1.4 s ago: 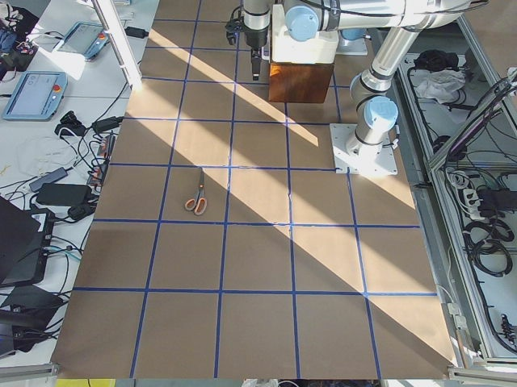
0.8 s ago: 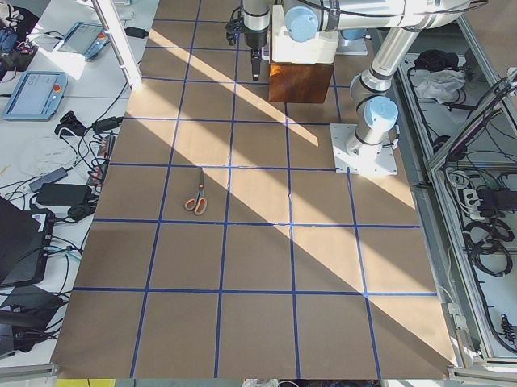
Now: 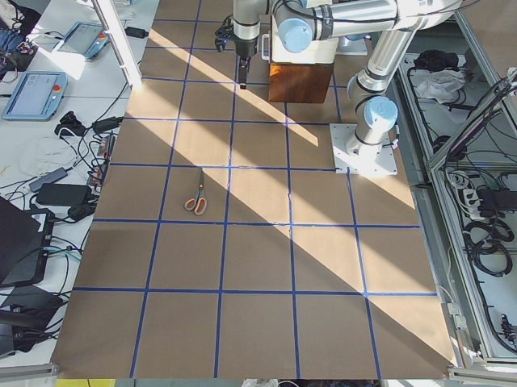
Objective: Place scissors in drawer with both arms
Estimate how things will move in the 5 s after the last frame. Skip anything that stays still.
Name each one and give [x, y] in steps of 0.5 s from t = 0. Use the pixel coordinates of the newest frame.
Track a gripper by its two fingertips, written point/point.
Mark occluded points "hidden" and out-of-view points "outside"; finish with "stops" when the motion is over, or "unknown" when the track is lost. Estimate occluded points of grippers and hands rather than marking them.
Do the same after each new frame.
robot's left gripper: [243, 89]/[246, 73] [227, 110]/[239, 95] [213, 132]/[232, 119] [204, 151]/[227, 143] [195, 166]/[219, 162] [186, 180]/[209, 181] [186, 191]/[207, 192] [188, 192]/[209, 193] [190, 192]/[209, 192] [193, 193]/[207, 193] [195, 192]/[203, 192]
robot's right gripper: outside [255, 22]/[243, 13] [255, 26]/[238, 20] [259, 32]/[240, 32] [261, 41]/[242, 42] [263, 42]/[245, 45] [265, 44]/[246, 46] [265, 46]/[247, 49] [264, 48]/[246, 50] [261, 48]/[243, 50] [256, 49]/[237, 50]

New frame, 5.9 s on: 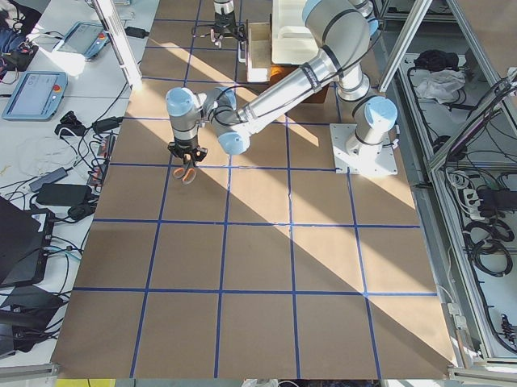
orange-handled scissors: [188, 167] [189, 154] [189, 146] [190, 147] [191, 148] [191, 148] [191, 149] [191, 149] [191, 149] [193, 141] [195, 128]
wooden drawer with white handle: [267, 53] [266, 53] [265, 53] [265, 53] [265, 53] [261, 53] [258, 53] [255, 53] stops
robot's left gripper: [187, 164]/[195, 166] [187, 145]/[195, 147] [188, 144]/[196, 146] [189, 145]/[197, 146] [190, 146]/[198, 147] [190, 146]/[198, 148] [191, 147]/[199, 149] [191, 147]/[199, 149] [191, 147]/[199, 149] [191, 147]/[199, 148] [193, 127]/[201, 128]
robot's right gripper: [241, 50]/[222, 51] [235, 49]/[217, 49] [233, 44]/[215, 44] [241, 49]/[223, 50] [240, 52]/[222, 53] [235, 52]/[217, 52] [232, 52]/[213, 52] [227, 52]/[209, 51] [225, 50]/[207, 49] [226, 32]/[207, 31] outside

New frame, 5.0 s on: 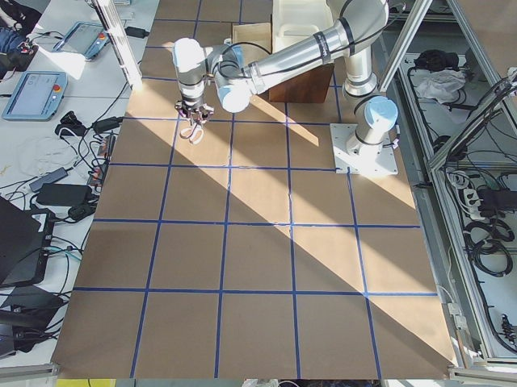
orange-handled scissors: [195, 127] [206, 94] [220, 74] [234, 58] [242, 54] [247, 51] [249, 53] [252, 55] [252, 59] stops
robot's left gripper: [194, 124]/[202, 126] [204, 90]/[212, 90] [218, 65]/[225, 66] [233, 59]/[240, 58] [241, 54]/[248, 53] [247, 50]/[254, 50] [249, 52]/[255, 51] [250, 55]/[257, 54] [248, 55]/[256, 54] [243, 49]/[258, 45] [234, 40]/[250, 31]

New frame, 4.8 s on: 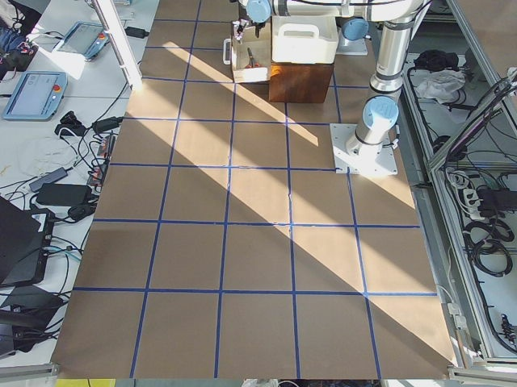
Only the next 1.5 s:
robot's left gripper: [241, 44]/[256, 38] [228, 43]/[240, 31] [228, 62]/[233, 47] [237, 69]/[238, 53]

